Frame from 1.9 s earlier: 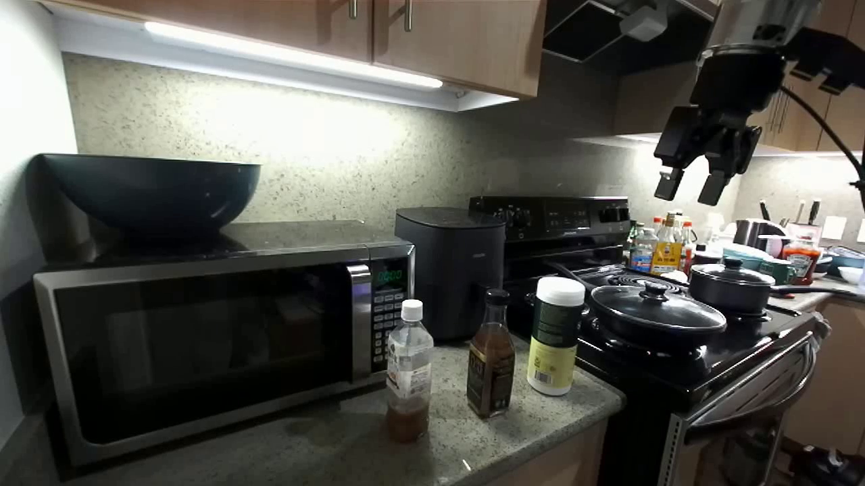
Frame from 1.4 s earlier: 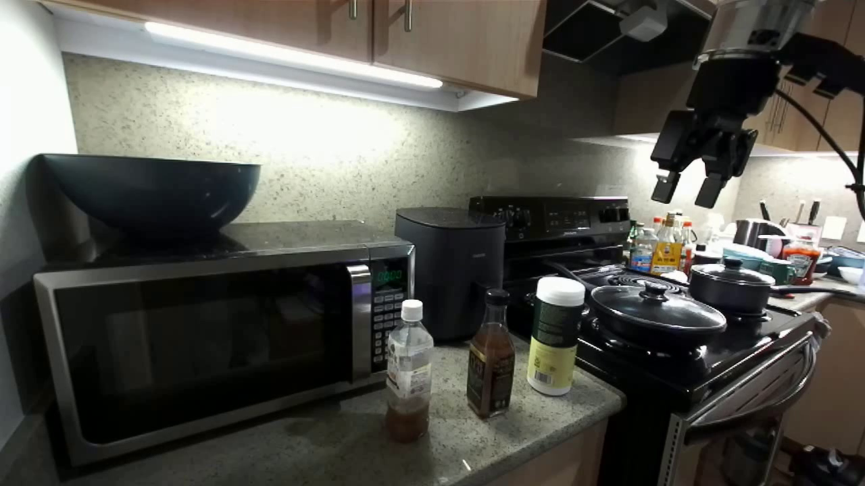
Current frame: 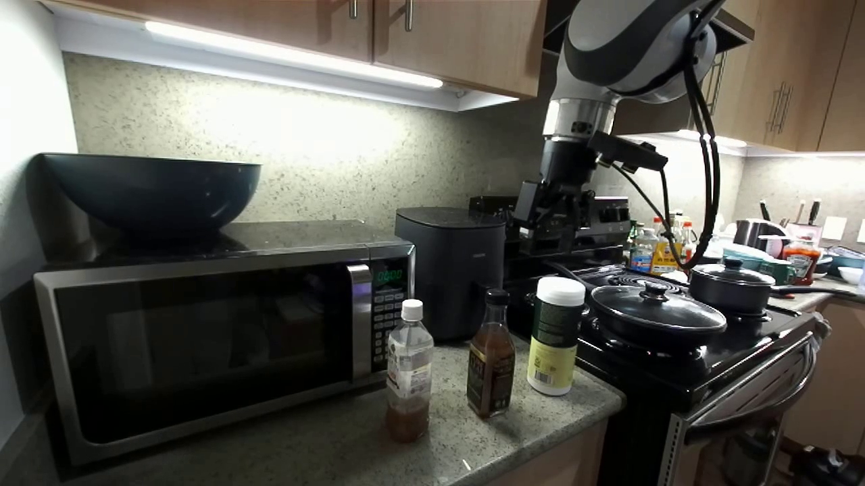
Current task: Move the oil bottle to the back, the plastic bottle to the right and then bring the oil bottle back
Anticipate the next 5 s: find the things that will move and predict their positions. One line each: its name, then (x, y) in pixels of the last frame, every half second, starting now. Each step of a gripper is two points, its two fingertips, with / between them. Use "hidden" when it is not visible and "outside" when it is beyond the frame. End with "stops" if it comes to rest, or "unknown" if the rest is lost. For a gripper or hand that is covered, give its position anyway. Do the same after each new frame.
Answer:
black robot gripper: (526, 252)/(565, 252) (508, 277)/(547, 277) (484, 296)/(526, 293) (476, 299)/(526, 295) (477, 301)/(520, 300) (489, 307)/(508, 304) (487, 307)/(508, 304) (478, 305)/(524, 302) (475, 303)/(523, 300) (477, 306)/(512, 303) (479, 310)/(499, 307)

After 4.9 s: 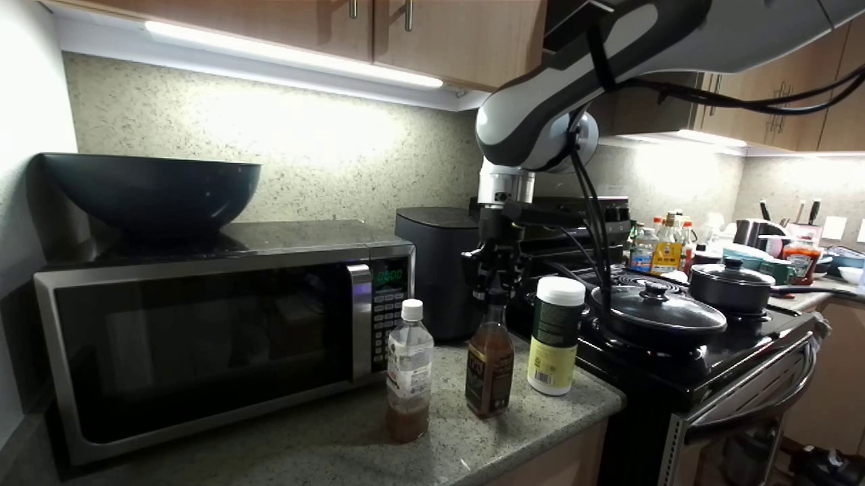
glass oil bottle with black cap: (489, 360) (491, 360) (491, 360) (491, 360) (491, 360) (491, 360) (490, 360) (485, 353) (474, 334) (467, 326) (470, 336)
black robot gripper: (480, 311)/(497, 308) (477, 305)/(512, 302) (470, 301)/(522, 298) (471, 301)/(520, 299) (475, 306)/(519, 302) (481, 310)/(515, 306) (487, 314)/(508, 310) (482, 310)/(502, 307) (473, 295)/(492, 294) (468, 288)/(487, 287) (468, 297)/(487, 296)

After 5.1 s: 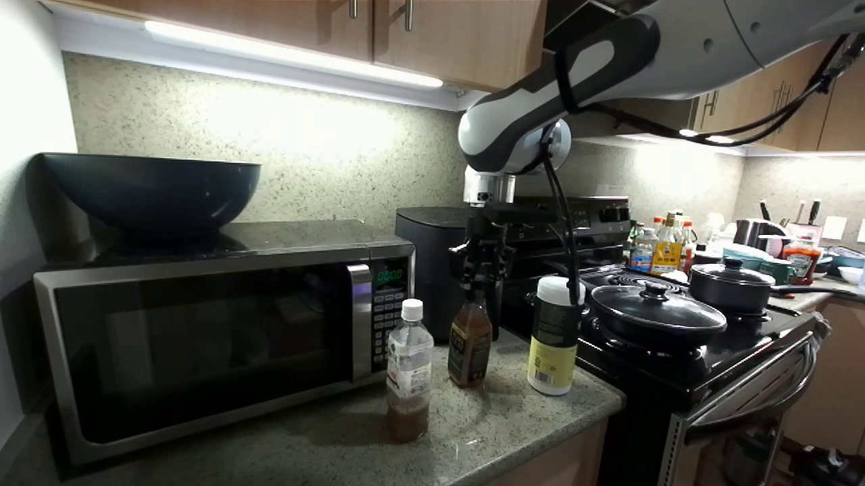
glass oil bottle with black cap: (470, 337) (464, 330) (456, 324) stops
black robot gripper: (468, 298)/(487, 297) (460, 291)/(478, 289) (452, 284)/(470, 284) (440, 278)/(476, 279) (433, 260)/(478, 262) (435, 238)/(483, 242) (454, 230)/(502, 235) (474, 233)/(521, 239) (488, 239)/(535, 246) (463, 259)/(515, 262) (436, 280)/(492, 279)

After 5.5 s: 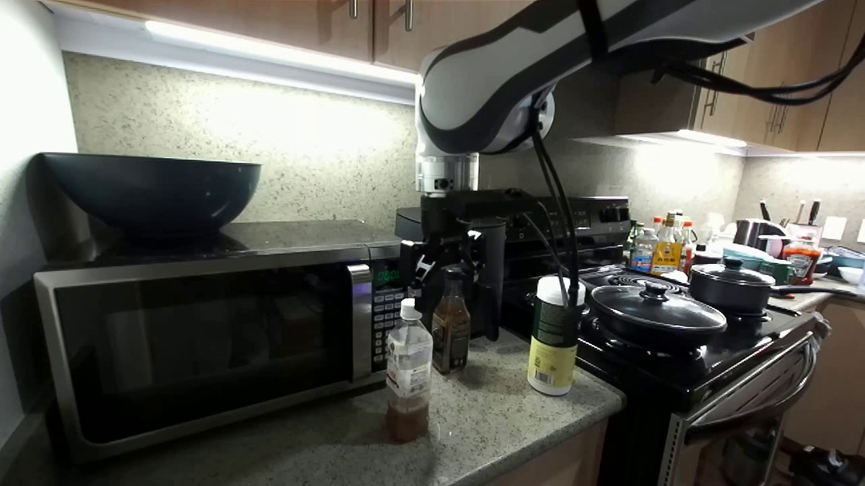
clear plastic bottle with white cap: (408, 374) (407, 374) (410, 373) (416, 370) (424, 366) (466, 340) (483, 337) (494, 340) (480, 344) (478, 348) (492, 350)
black robot gripper: (411, 300)/(472, 296) (396, 304)/(458, 296) (394, 308)/(446, 299) (409, 314)/(436, 305) (420, 312)/(441, 304) (458, 291)/(477, 285) (477, 288)/(497, 283) (491, 290)/(511, 285) (482, 294)/(501, 290) (481, 296)/(499, 292) (492, 295)/(511, 290)

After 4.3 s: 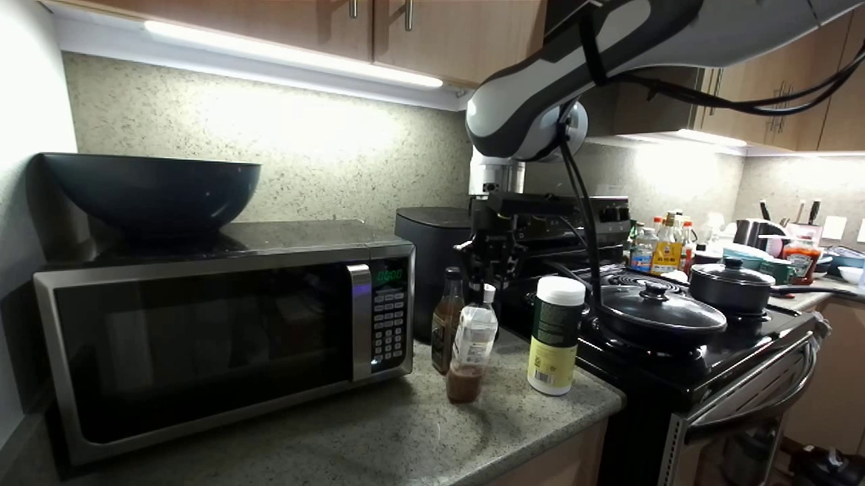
clear plastic bottle with white cap: (473, 347) (484, 348) (501, 351) stops
black robot gripper: (477, 297)/(496, 293) (485, 294)/(504, 290) (500, 296)/(519, 290) (507, 300)/(526, 294) (507, 300)/(526, 294) (501, 297)/(522, 293) (485, 291)/(533, 286) (475, 278)/(528, 274) (458, 268)/(511, 264) (454, 269)/(505, 265) (446, 268)/(496, 264)

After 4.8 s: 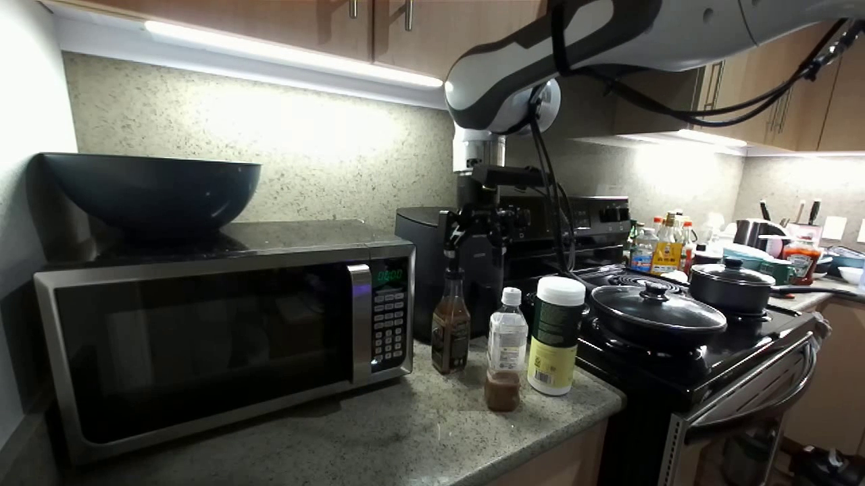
black robot gripper: (450, 271)/(501, 266) (439, 262)/(489, 261) (437, 264)/(487, 264) (436, 265)/(485, 265) (439, 268)/(487, 268) (442, 272)/(489, 272) (438, 273)/(486, 273) (438, 277)/(481, 277) (441, 279)/(472, 279) (444, 281)/(463, 281) (446, 281)/(464, 281)

